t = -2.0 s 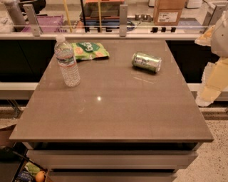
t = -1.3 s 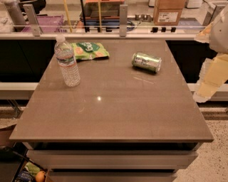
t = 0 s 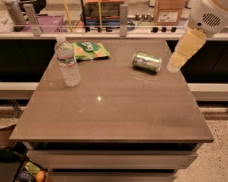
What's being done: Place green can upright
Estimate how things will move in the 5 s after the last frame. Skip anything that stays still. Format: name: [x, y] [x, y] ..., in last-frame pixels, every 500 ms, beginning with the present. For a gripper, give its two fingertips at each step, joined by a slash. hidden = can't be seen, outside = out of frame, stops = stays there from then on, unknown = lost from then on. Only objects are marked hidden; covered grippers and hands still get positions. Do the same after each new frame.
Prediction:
robot gripper: [172, 70]/[185, 28] [163, 67]/[176, 33] [156, 68]/[167, 38] [152, 68]/[162, 40] [149, 68]/[157, 43] [146, 69]/[153, 46] [144, 71]/[151, 48] [143, 71]/[150, 49] [142, 71]/[149, 49] [141, 72]/[149, 50] [139, 72]/[147, 50]

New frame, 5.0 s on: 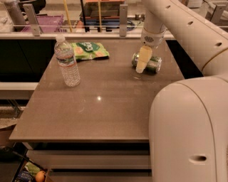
green soda can: [146, 63] [146, 62] [146, 62] [145, 62] [145, 62] [149, 60] [154, 57] [156, 49] [156, 43] [154, 41] [154, 42]
robot gripper: [139, 72]/[147, 50] [140, 72]/[147, 52] [141, 71]/[147, 56] [141, 70]/[146, 57] [141, 70]/[146, 57] [144, 68]/[150, 55] [148, 65]/[154, 52] [150, 58]/[155, 45] [149, 51]/[154, 39] [147, 49]/[152, 37] [146, 49]/[151, 38]

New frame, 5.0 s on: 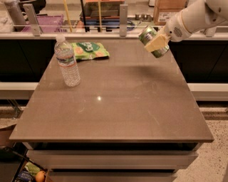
green soda can: [154, 42] [153, 44] [152, 45] [153, 47] [152, 49] [151, 50] [150, 51] [151, 52] stops
robot gripper: [146, 49]/[151, 38] [145, 51]/[150, 40] [144, 53]/[148, 41] [145, 53]/[148, 42] [144, 54]/[147, 44] [143, 55]/[146, 44] [143, 55]/[146, 45] stops

